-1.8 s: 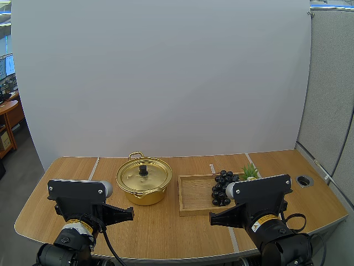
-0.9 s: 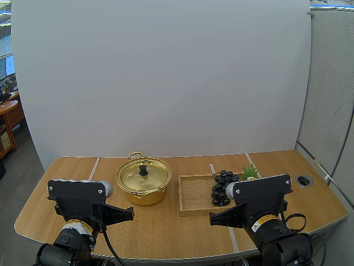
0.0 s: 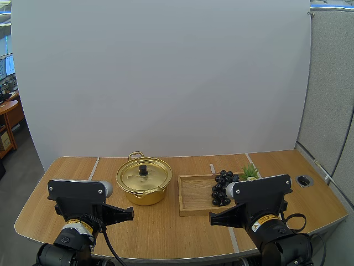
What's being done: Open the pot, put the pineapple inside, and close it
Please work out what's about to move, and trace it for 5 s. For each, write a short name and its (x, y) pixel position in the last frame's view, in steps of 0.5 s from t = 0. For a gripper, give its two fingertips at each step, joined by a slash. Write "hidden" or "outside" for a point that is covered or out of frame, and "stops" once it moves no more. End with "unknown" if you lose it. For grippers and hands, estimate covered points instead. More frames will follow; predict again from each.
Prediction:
left gripper: (92, 197)/(95, 197) (92, 197)/(95, 197) (92, 197)/(95, 197) (85, 180)/(88, 180) (70, 148)/(74, 148) (52, 132)/(58, 132) (52, 146)/(58, 146) (72, 149)/(77, 149) (95, 147)/(99, 147) (118, 146)/(122, 145) (116, 164)/(134, 157)
right gripper: (244, 198)/(247, 198) (244, 198)/(247, 198) (244, 198)/(247, 198) (248, 184)/(251, 184) (255, 150)/(259, 150) (265, 147)/(270, 147) (268, 155)/(272, 155) (263, 162)/(268, 162) (257, 169)/(262, 169) (252, 175)/(256, 175) (235, 182)/(270, 177)

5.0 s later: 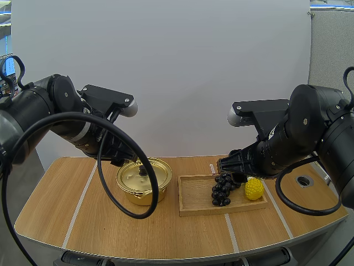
gold pot lid with black knob: (144, 175) (144, 175) (144, 175) (144, 175) (144, 175) (144, 175) (144, 174) (142, 163) (137, 126) (124, 61) hidden
left gripper: (116, 164)/(134, 157) (122, 171)/(139, 159) (130, 173)/(143, 162) (138, 175)/(147, 165) (145, 177)/(150, 168) (144, 176)/(148, 169) (143, 175)/(146, 169) (141, 163)/(144, 158) (134, 127)/(138, 121) (121, 66)/(124, 60) outside

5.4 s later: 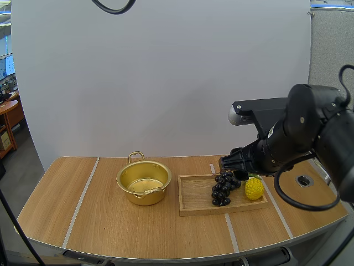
yellow toy pineapple: (253, 184) (253, 184) (253, 184) (253, 184) (253, 184) (253, 184) (253, 184) (253, 184) (253, 184) (253, 179) (247, 148)
right gripper: (237, 180)/(271, 175) (236, 175)/(266, 173) (240, 176)/(266, 173) (244, 178)/(268, 174) (246, 180)/(270, 175) (247, 184)/(271, 178) (245, 190)/(268, 184) (244, 195)/(266, 189) (243, 197)/(264, 191) (245, 192)/(264, 186) (239, 164)/(259, 158)

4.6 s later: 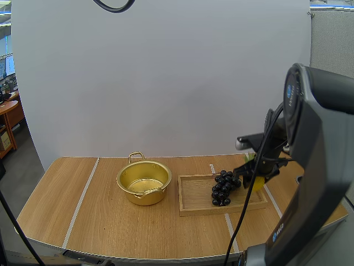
yellow toy pineapple: (254, 175) (246, 142) (194, 145) (164, 148) (145, 156) (145, 168) (146, 177) (146, 181) stops
right gripper: (246, 187)/(265, 182) (237, 158)/(257, 152) (195, 163)/(206, 151) (161, 167)/(176, 155) (140, 173)/(157, 162) (141, 184)/(157, 172) (142, 191)/(159, 179) (141, 192)/(161, 182) (140, 184)/(162, 174) (143, 164)/(166, 152) (154, 148)/(179, 135)

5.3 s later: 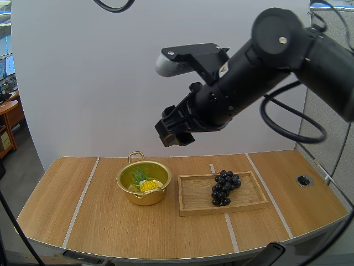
gold pot lid with black knob: hidden hidden hidden hidden hidden (91, 0) (103, 27) (118, 61) (131, 98) (134, 144) (139, 157)
left gripper: outside outside outside outside outside outside outside outside (128, 95)/(132, 90) (132, 142)/(136, 137) (137, 155)/(141, 149)
right gripper: (168, 145)/(186, 132) (213, 173)/(204, 141) (215, 191)/(213, 167) (221, 202)/(221, 167) (219, 211)/(218, 180) stops

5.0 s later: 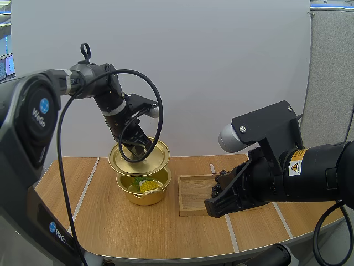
gold pot lid with black knob: (139, 157) (142, 164) (143, 171) (144, 173) stops
left gripper: (137, 155)/(141, 149) (140, 162)/(143, 156) (141, 170)/(145, 164) (142, 172)/(145, 167) (144, 173)/(145, 167) (147, 176)/(145, 166) (151, 180)/(143, 163) (148, 164)/(143, 144) (139, 124)/(142, 100) (126, 94)/(126, 69) (119, 87)/(113, 68)

